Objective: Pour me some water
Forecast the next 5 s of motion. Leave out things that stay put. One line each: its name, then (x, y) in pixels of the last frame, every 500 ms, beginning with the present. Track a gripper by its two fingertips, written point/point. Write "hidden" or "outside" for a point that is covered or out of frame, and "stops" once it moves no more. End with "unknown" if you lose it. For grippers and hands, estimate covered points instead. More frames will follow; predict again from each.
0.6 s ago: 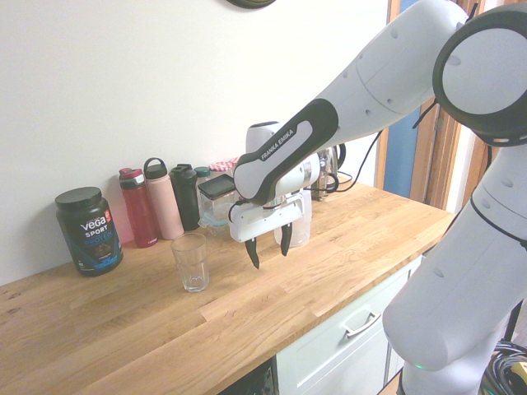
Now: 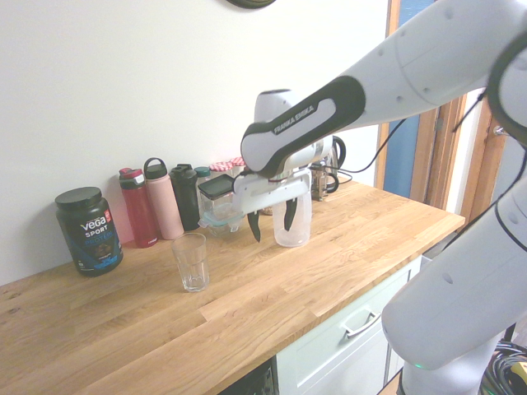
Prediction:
clear plastic pitcher with blue lid: (291, 211) (291, 211) (291, 211) (291, 211) (291, 211) (291, 211) (291, 211) (287, 207) (279, 207) (249, 220) (240, 216)
robot gripper: (259, 242)/(287, 231) (271, 228)/(299, 219) (284, 214)/(311, 207) (292, 206)/(318, 200) (292, 213)/(314, 207) (296, 212)/(299, 208) (301, 212)/(303, 209) (300, 203)/(303, 200) (294, 195)/(299, 192) (266, 205)/(270, 201) (249, 200)/(253, 197)

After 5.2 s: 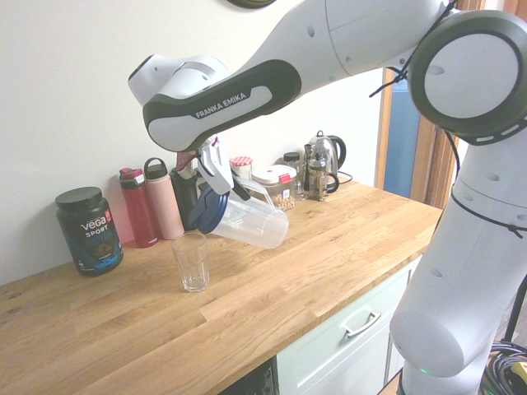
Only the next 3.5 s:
clear plastic pitcher with blue lid: (238, 216) (236, 220) (230, 213) (249, 195) (286, 187) (314, 189) (318, 197) (318, 199)
robot gripper: (246, 200)/(250, 197) (242, 204)/(246, 200) (237, 200)/(241, 196) (257, 183)/(262, 179) (296, 178)/(301, 174) (324, 186)/(329, 183) (325, 198)/(330, 194) (324, 200)/(329, 197)

